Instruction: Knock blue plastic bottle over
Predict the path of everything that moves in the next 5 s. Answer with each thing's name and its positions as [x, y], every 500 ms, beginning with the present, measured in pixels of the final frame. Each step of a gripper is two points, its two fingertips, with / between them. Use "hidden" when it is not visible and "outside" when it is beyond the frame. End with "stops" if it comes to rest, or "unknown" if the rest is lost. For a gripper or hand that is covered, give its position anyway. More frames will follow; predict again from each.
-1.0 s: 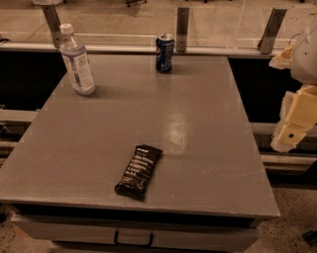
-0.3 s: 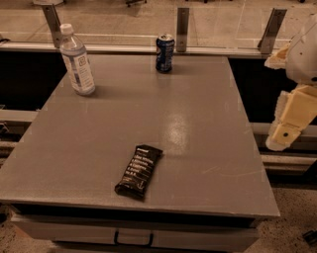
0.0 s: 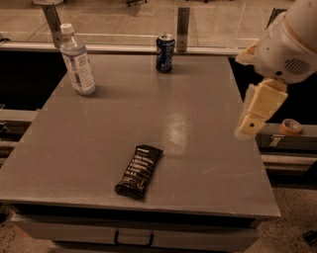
clear plastic water bottle: [78, 62] [78, 62] [78, 62] [78, 62] [78, 62] [78, 62] [78, 62] [77, 63] [75, 64] [83, 53] [95, 41]
robot gripper with yellow fingers: [241, 135]/[238, 59] [185, 115]/[187, 40] [158, 107]/[160, 33] [123, 101]/[129, 30] [89, 93]/[102, 28] [77, 85]/[96, 30] [66, 82]/[93, 36] [59, 79]/[82, 45] [58, 71]/[72, 52] [68, 60]/[80, 42] [82, 51]/[94, 33]

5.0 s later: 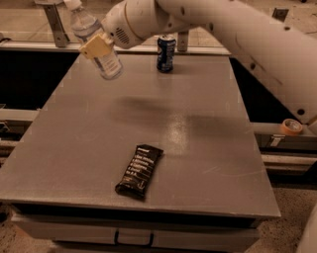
clear plastic water bottle: [95, 41] [105, 44] [109, 57] [103, 79] [98, 95] [94, 102] [92, 106] [85, 97] [86, 99] stops
robot gripper with yellow fingers: [82, 51]/[94, 33] [97, 57]/[105, 38] [105, 72]/[111, 50] [103, 94]/[106, 71] [98, 109]/[101, 86] [94, 117]/[97, 93] [92, 123]/[94, 93] [94, 128]/[95, 79] [96, 128]/[97, 79] [106, 113]/[111, 58] [117, 98]/[125, 38]

